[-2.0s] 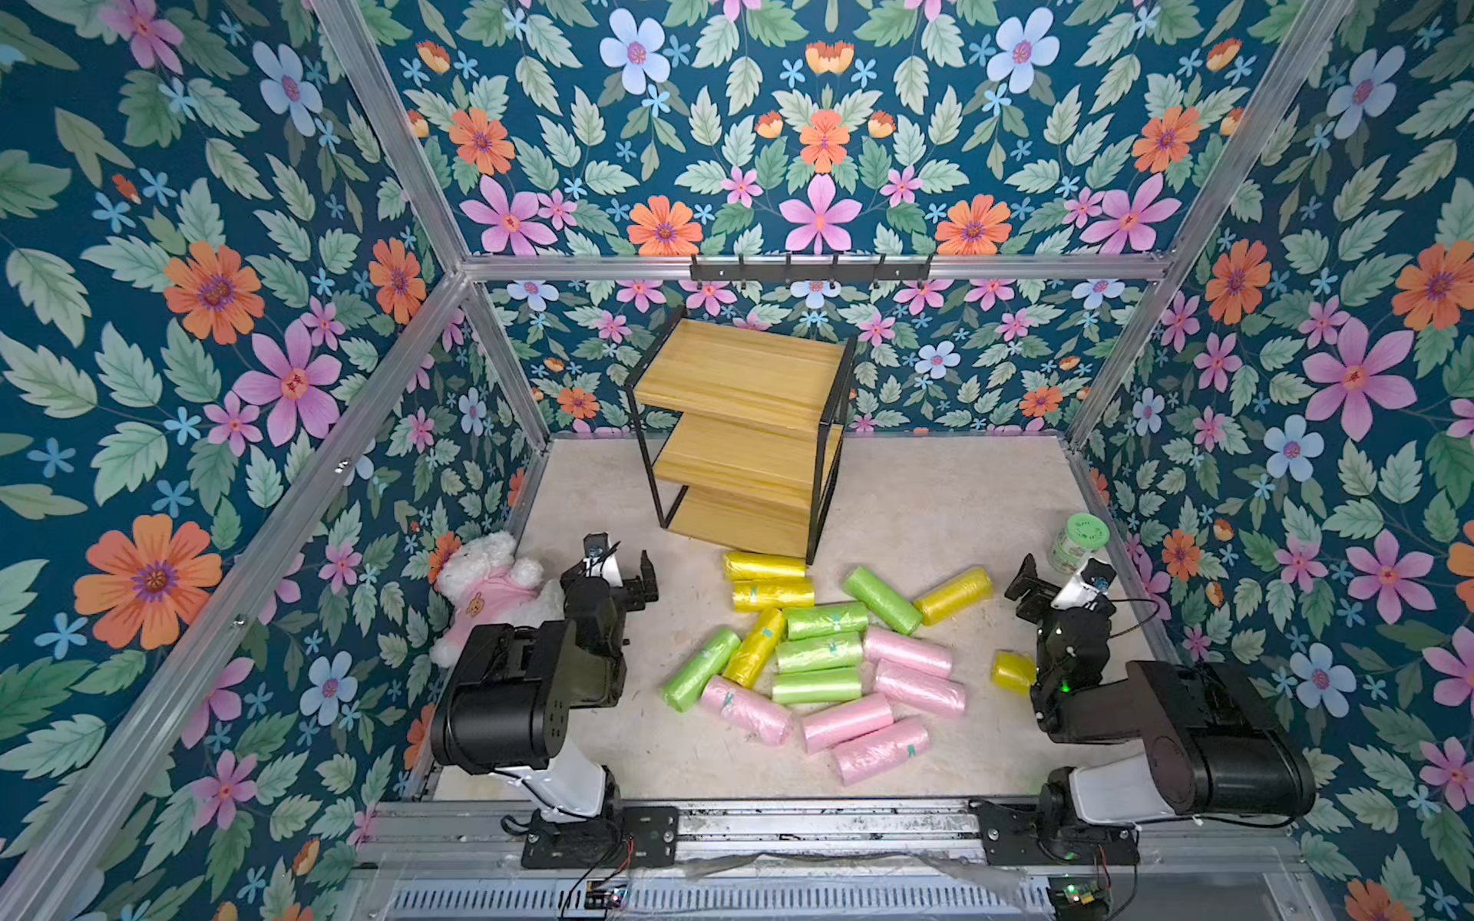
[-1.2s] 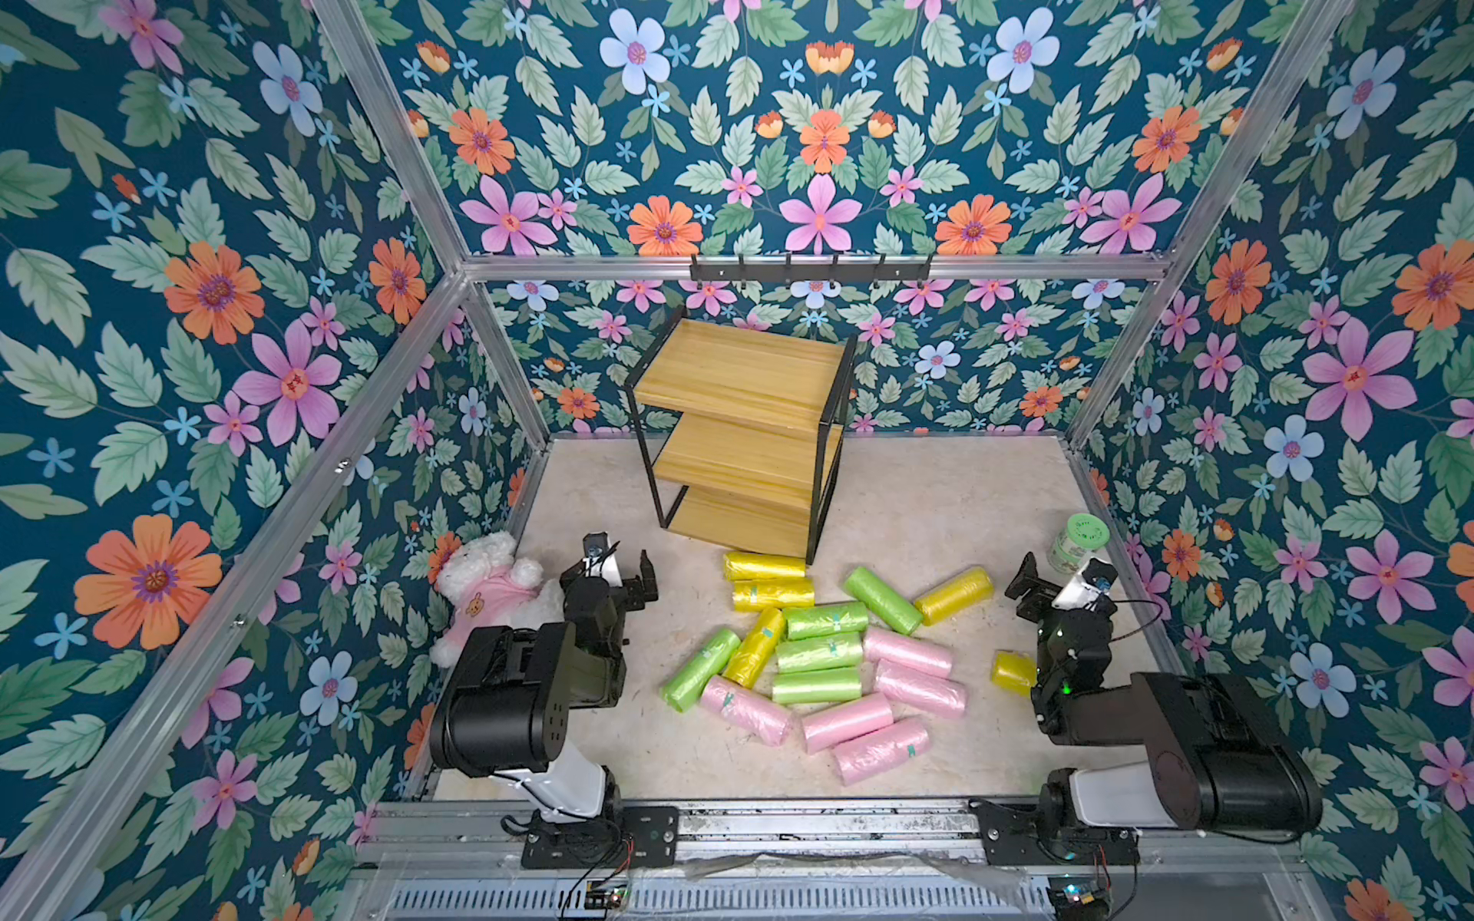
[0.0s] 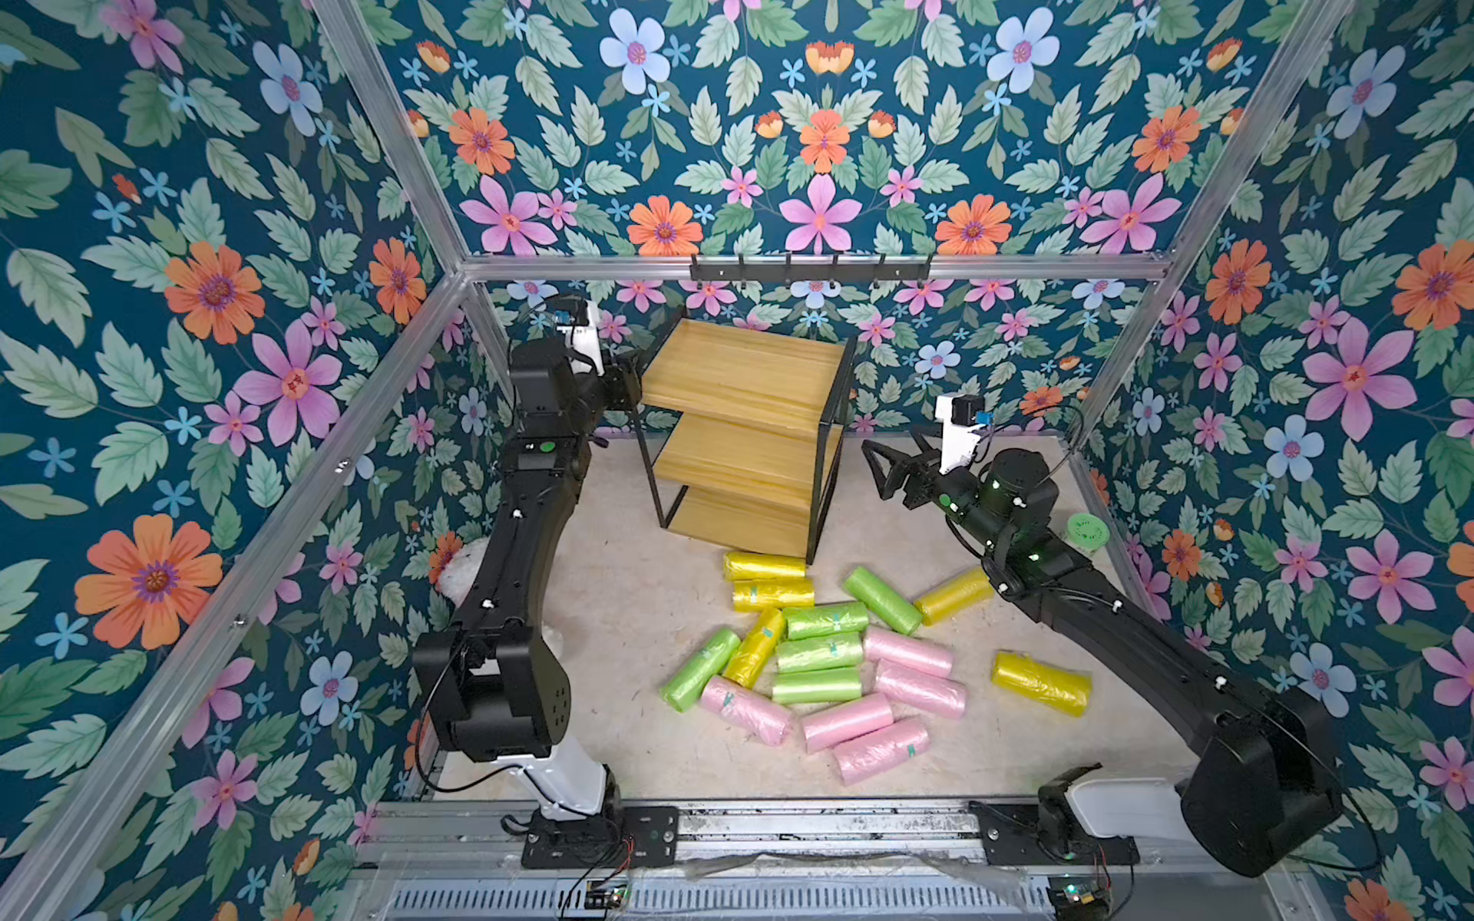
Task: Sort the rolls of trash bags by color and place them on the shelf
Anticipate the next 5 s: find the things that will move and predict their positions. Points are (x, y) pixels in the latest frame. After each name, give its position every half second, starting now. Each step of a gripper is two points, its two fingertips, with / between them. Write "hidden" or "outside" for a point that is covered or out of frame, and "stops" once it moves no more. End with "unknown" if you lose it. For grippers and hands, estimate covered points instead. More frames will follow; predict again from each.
wooden three-tier shelf: (742, 437) (730, 432) (719, 427) stops
green trash bag roll: (882, 599) (882, 599) (882, 599) (882, 599) (882, 599) (884, 601) (889, 566) (883, 515) (882, 476) (864, 464) (855, 461)
left gripper: (594, 350)/(640, 348) (600, 351)/(633, 349) (607, 352)/(626, 349) (592, 348)/(636, 345) (597, 401)/(647, 398) (696, 495)/(746, 497) (712, 511)/(759, 514) (765, 511)/(804, 517) (807, 500)/(834, 508) (822, 488)/(849, 497) (825, 480)/(850, 488)
right gripper: (864, 442)/(914, 431) (845, 438)/(889, 426) (826, 433)/(863, 422) (843, 447)/(882, 435) (866, 548)/(907, 539) (857, 589)/(896, 578) (868, 552)/(903, 543) (873, 488)/(905, 492) (882, 443)/(909, 453) (864, 430)/(893, 439) (861, 425)/(889, 434)

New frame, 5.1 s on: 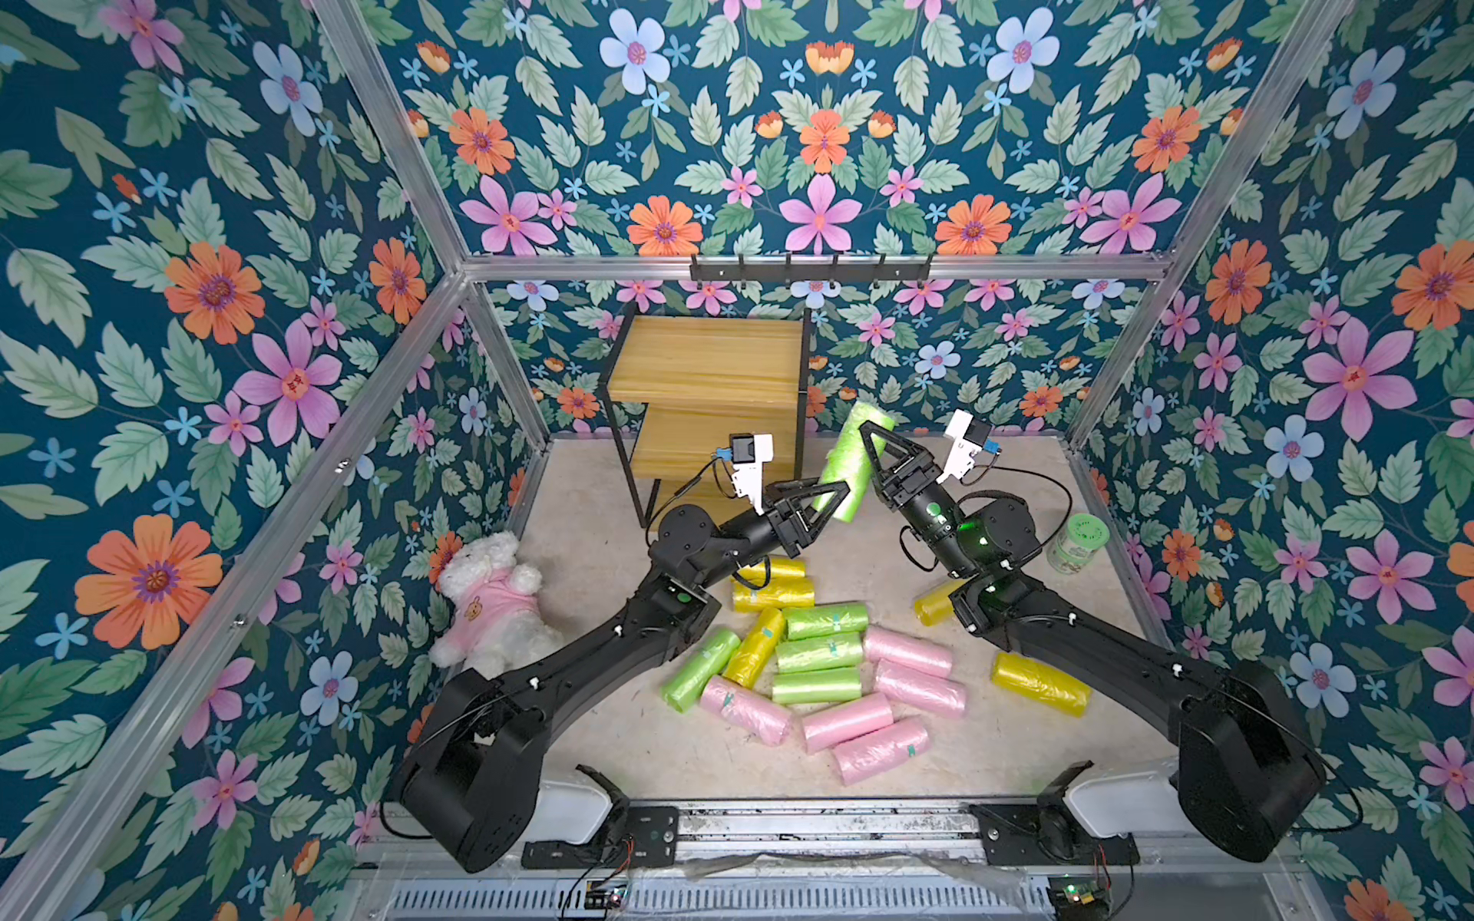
green trash bag roll: (854, 460) hidden hidden hidden hidden hidden hidden (648, 350) stops
left gripper: (825, 479)/(850, 486) (743, 420)/(771, 427) (661, 362)/(692, 369) (633, 340)/(664, 348) (636, 342)/(667, 351) (630, 346)/(667, 354) (618, 350)/(665, 355) (619, 374)/(672, 376) (648, 433)/(701, 434) (671, 483)/(724, 484) (677, 493)/(728, 495)
right gripper: (861, 424)/(889, 433) (866, 436)/(902, 439) (871, 449)/(916, 444) (874, 459)/(922, 452) (878, 468)/(925, 462) (883, 473)/(930, 469) (882, 488)/(930, 486) (867, 530)/(909, 524) (842, 584)/(866, 567) (822, 626)/(832, 600) (822, 624)/(836, 596)

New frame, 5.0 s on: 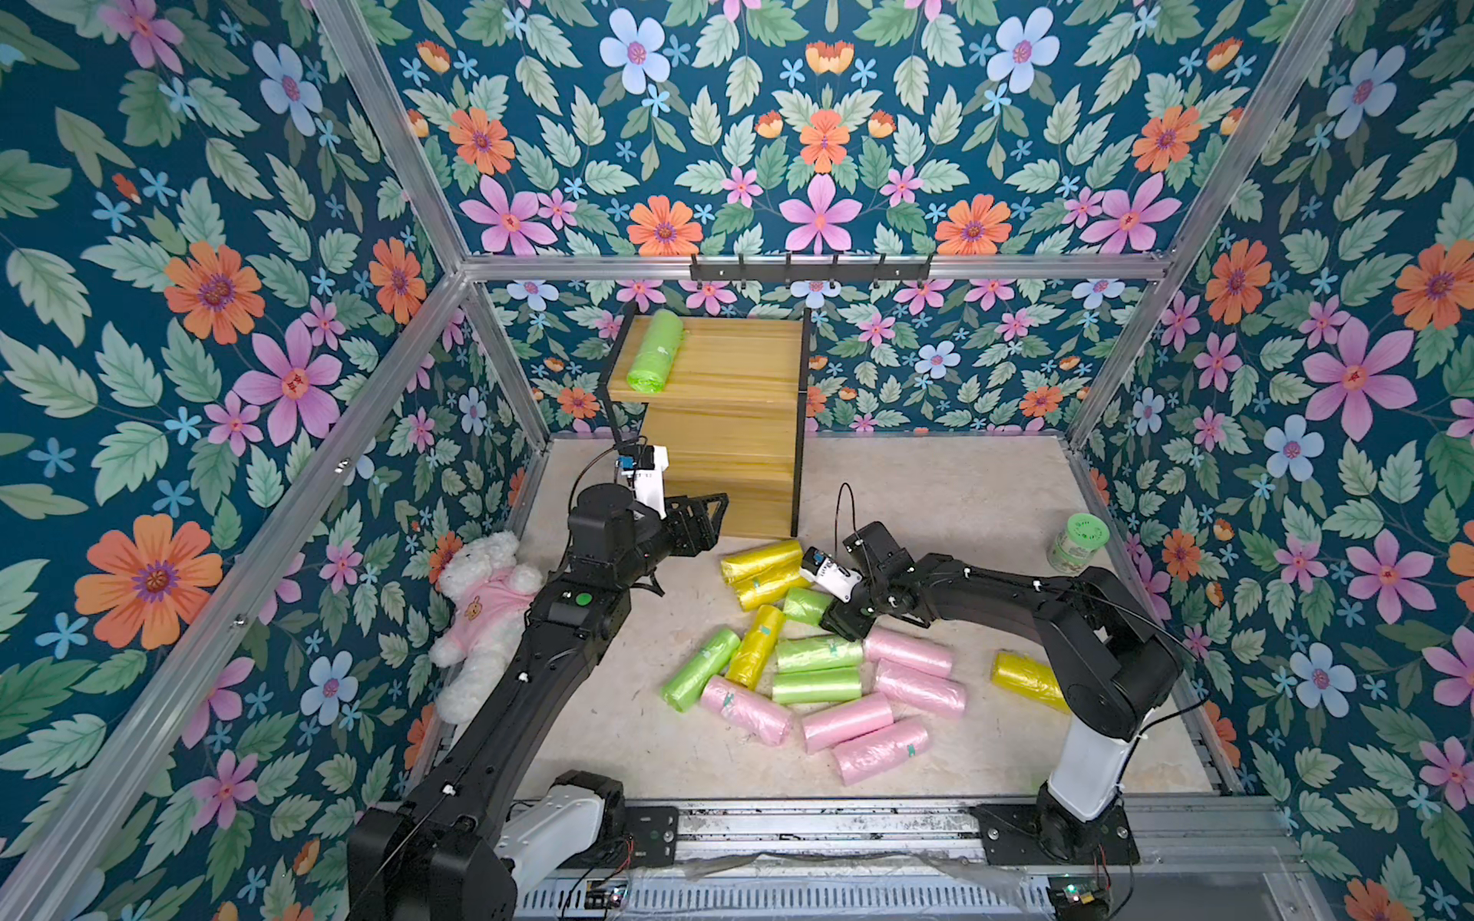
green trash bag roll: (825, 610) (837, 574) (850, 495) (849, 477) (848, 460) (848, 442) (785, 402) (703, 340) (691, 332) hidden (684, 352)
left gripper: (677, 493)/(728, 495) (702, 499)/(748, 504) (748, 490)/(781, 504) (771, 484)/(803, 497) (793, 478)/(825, 489) (815, 472)/(848, 481) (757, 434)/(790, 441) (681, 368)/(715, 373) (674, 354)/(710, 362) (672, 352)/(713, 363) (659, 352)/(710, 360)
right gripper: (822, 624)/(836, 596) (834, 587)/(853, 565) (841, 507)/(873, 497) (842, 490)/(872, 484) (844, 473)/(871, 470) (845, 456)/(871, 456) (867, 453)/(891, 444) (875, 463)/(917, 450) (876, 471)/(924, 460) stops

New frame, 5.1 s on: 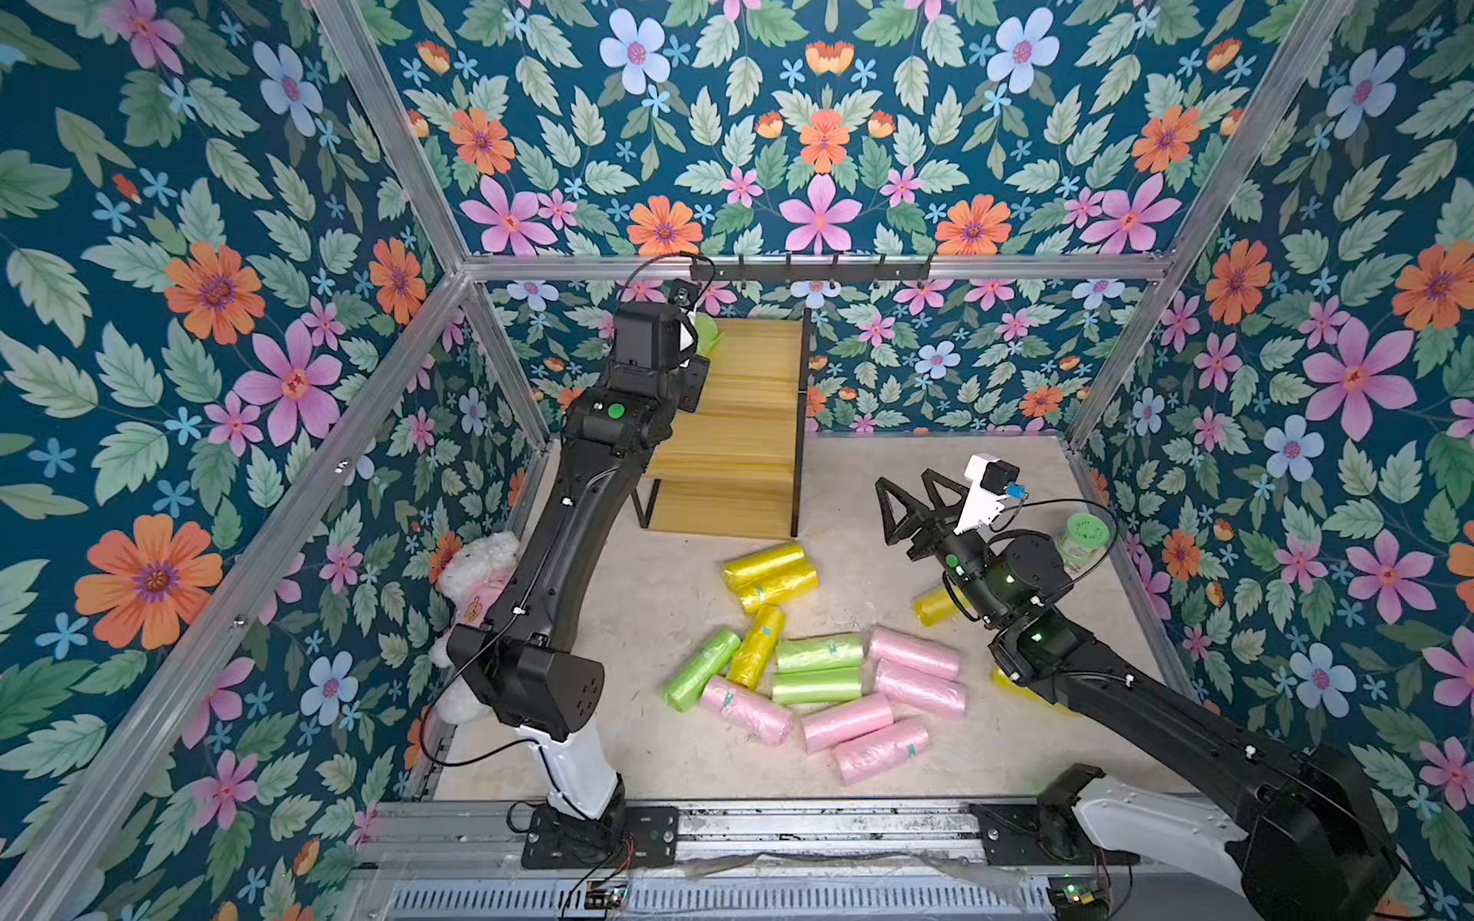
light green trash bag roll: (818, 654) (818, 654) (818, 654) (818, 654) (823, 631) (828, 608) (849, 533) (873, 444) (865, 433) (848, 423) (795, 387)
left gripper: (656, 352)/(709, 359) (643, 391)/(698, 391) (672, 495)/(726, 495) (668, 507)/(721, 507) (673, 508)/(725, 509) (678, 509)/(729, 511) (732, 498)/(772, 506) (797, 484)/(825, 500) (818, 460)/(849, 474) (809, 447)/(843, 458) (764, 413)/(799, 420)
right gripper: (877, 479)/(928, 472) (838, 532)/(887, 509) (801, 631)/(838, 610) (808, 661)/(825, 638) (813, 636)/(834, 615) (817, 611)/(843, 592) (844, 531)/(870, 524) (877, 437)/(900, 444) (872, 428)/(895, 435) (873, 429)/(894, 436) (871, 443)/(894, 441)

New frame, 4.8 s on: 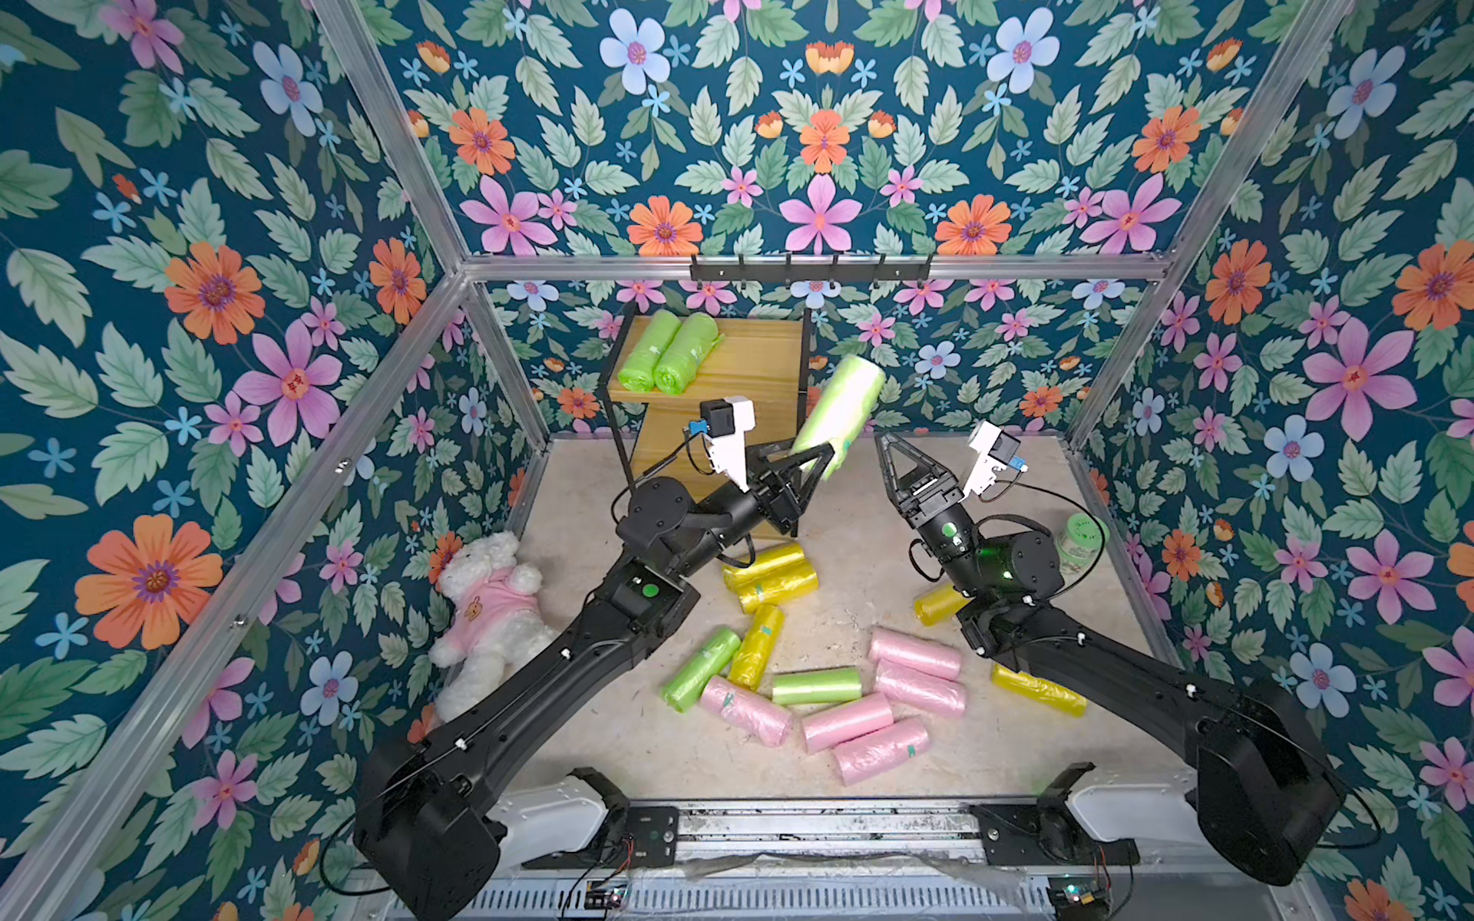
light green trash bag roll: (836, 417) (732, 343) (712, 332) hidden hidden (716, 355) stops
light green trash bag roll: (815, 686) (815, 686) (815, 686) (815, 686) (815, 686) (815, 686) (815, 686) (815, 686) (816, 684) (822, 658) (845, 563)
left gripper: (799, 440)/(834, 449) (712, 373)/(746, 375) (705, 352)/(742, 361) (705, 352)/(742, 363) (698, 352)/(743, 366) (690, 356)/(744, 366) (666, 397)/(720, 401) (671, 482)/(724, 482) (675, 511)/(726, 511) (682, 509)/(731, 510) (716, 500)/(758, 507)
right gripper: (875, 431)/(894, 437) (864, 460)/(894, 447) (857, 472)/(889, 458) (858, 474)/(891, 461) (856, 478)/(890, 466) (856, 481)/(891, 471) (818, 548)/(856, 524) (781, 667)/(818, 644) (793, 697)/(812, 668) (803, 665)/(823, 642) (834, 559)/(863, 547)

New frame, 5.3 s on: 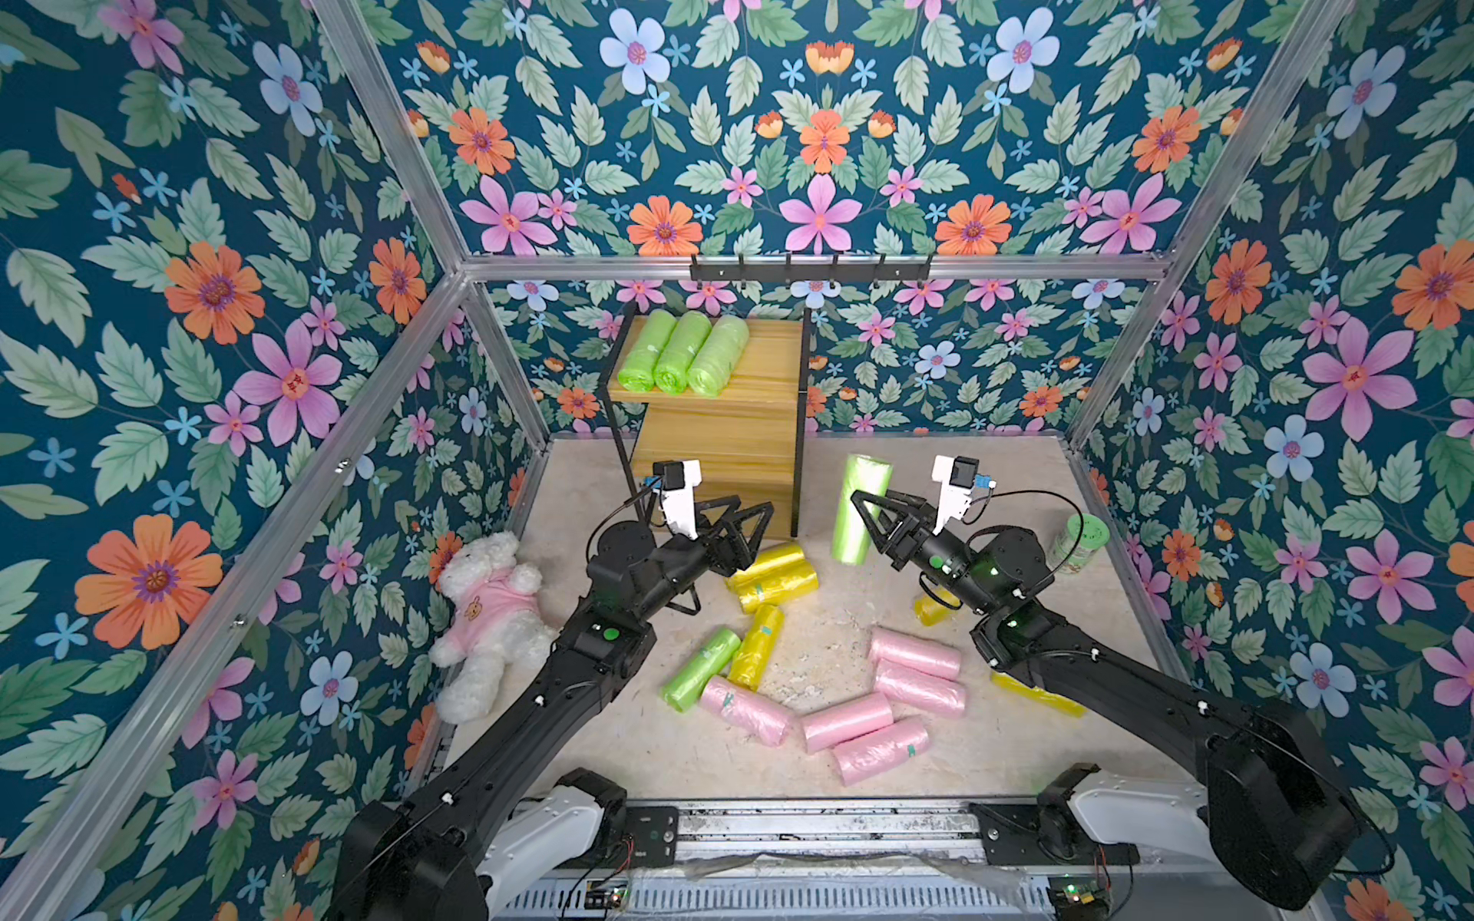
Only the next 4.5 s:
light green trash bag roll: (859, 507) (871, 458) (864, 449) (861, 444) (818, 417) hidden hidden hidden hidden (748, 352)
left gripper: (737, 495)/(774, 504) (783, 481)/(813, 500) (822, 465)/(848, 488) (825, 460)/(857, 472) (785, 435)/(820, 444) (757, 387)/(792, 397) (739, 348)/(774, 359) (746, 350)/(781, 364) (728, 350)/(783, 364) (711, 392)/(762, 398)
right gripper: (852, 495)/(887, 490) (875, 440)/(900, 449) (868, 431)/(894, 440) (868, 428)/(894, 435) (882, 442)/(896, 437) (880, 451)/(905, 441) (877, 458)/(912, 444) (875, 458)/(910, 447) (873, 465)/(905, 454) (829, 513)/(871, 490)

